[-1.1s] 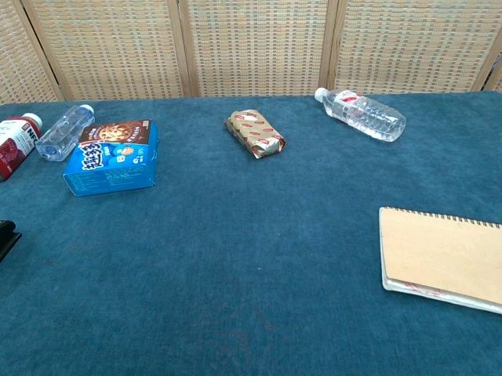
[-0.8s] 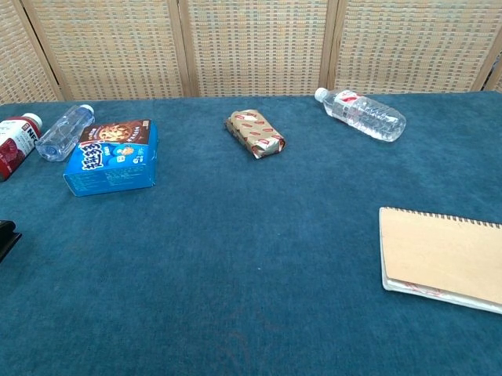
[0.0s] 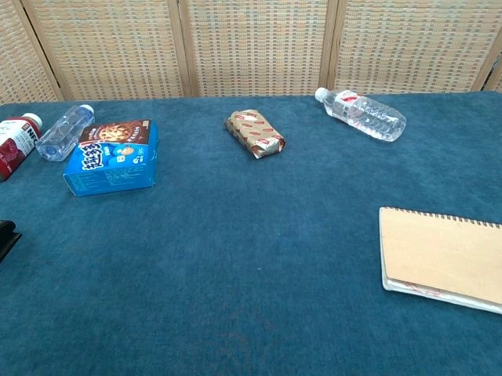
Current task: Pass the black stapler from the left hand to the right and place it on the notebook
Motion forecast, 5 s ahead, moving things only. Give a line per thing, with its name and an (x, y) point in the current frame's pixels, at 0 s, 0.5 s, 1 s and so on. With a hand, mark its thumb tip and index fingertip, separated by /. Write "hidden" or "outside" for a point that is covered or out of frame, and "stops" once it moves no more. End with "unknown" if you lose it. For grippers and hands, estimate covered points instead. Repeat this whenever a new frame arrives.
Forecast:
black stapler: (3, 241) (3, 241) (3, 241) hidden (76, 190) (214, 171) (259, 194) (251, 214) stops
left robot hand: outside (0, 262)/(34, 229) (0, 266)/(1, 266) (3, 244)/(10, 237) (52, 195)/(83, 188) (208, 180)/(225, 171) (253, 201)/(277, 190) (231, 204)/(289, 173) (179, 143)/(248, 67) (93, 121)/(144, 29) outside

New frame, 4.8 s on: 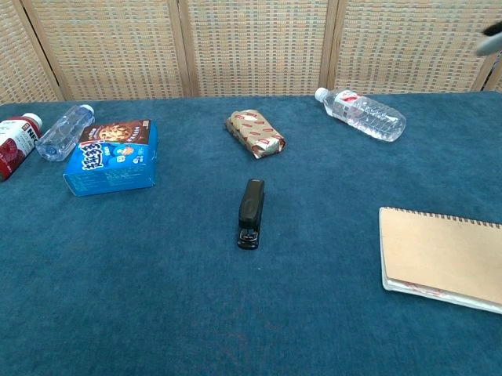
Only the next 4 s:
black stapler: (251, 214) (251, 214) (251, 214) (260, 210) (283, 192) (370, 202) (460, 237) (459, 253) (457, 257)
right robot hand: (500, 133)/(477, 52) (322, 203)/(229, 144) (308, 219)/(233, 186) (294, 220)/(250, 205) (297, 195)/(269, 177) (377, 204)/(356, 183) (465, 239)/(436, 215) (467, 257)/(436, 231) (500, 231)/(419, 171)

